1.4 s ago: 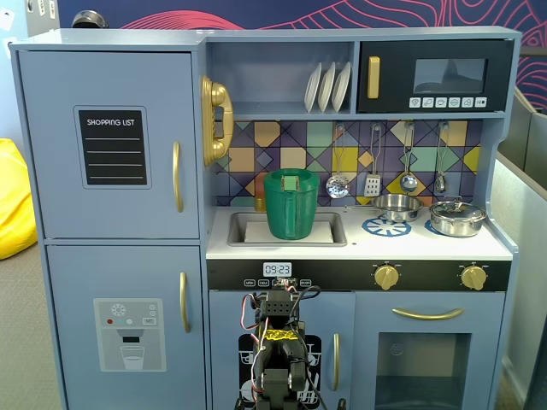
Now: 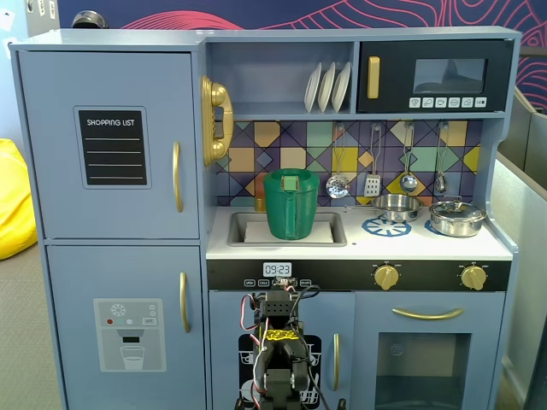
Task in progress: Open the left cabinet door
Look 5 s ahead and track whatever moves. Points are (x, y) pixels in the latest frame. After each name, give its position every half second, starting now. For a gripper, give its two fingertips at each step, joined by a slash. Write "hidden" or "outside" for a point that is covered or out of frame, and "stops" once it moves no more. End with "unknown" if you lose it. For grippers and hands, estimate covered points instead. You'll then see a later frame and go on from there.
blue cabinet door with shopping list: (113, 146) (113, 146) (113, 146) (112, 146) (110, 149) (105, 154) (104, 154) (101, 156) (86, 162) (76, 166) (76, 166)
gripper: (286, 367)/(286, 367) (243, 296)/(238, 296) (210, 211)/(196, 214) (190, 183)/(175, 188) (153, 187)/(141, 195) (146, 186)/(135, 196) (208, 185)/(196, 193) (199, 178)/(188, 185) (147, 188)/(136, 197) (188, 193)/(176, 199) (273, 256)/(259, 253)

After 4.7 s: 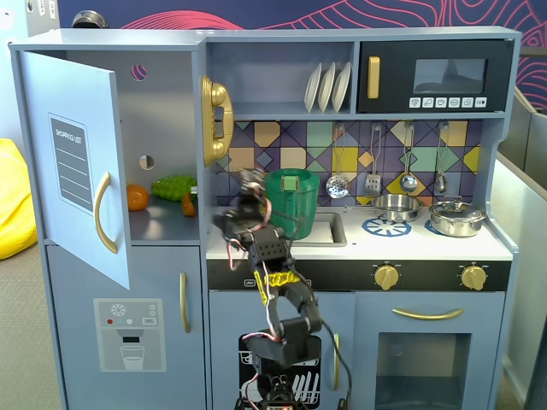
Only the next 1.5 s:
gripper: (235, 212)/(222, 212) (281, 279)/(268, 276) (285, 303)/(271, 301) (288, 361)/(282, 361)

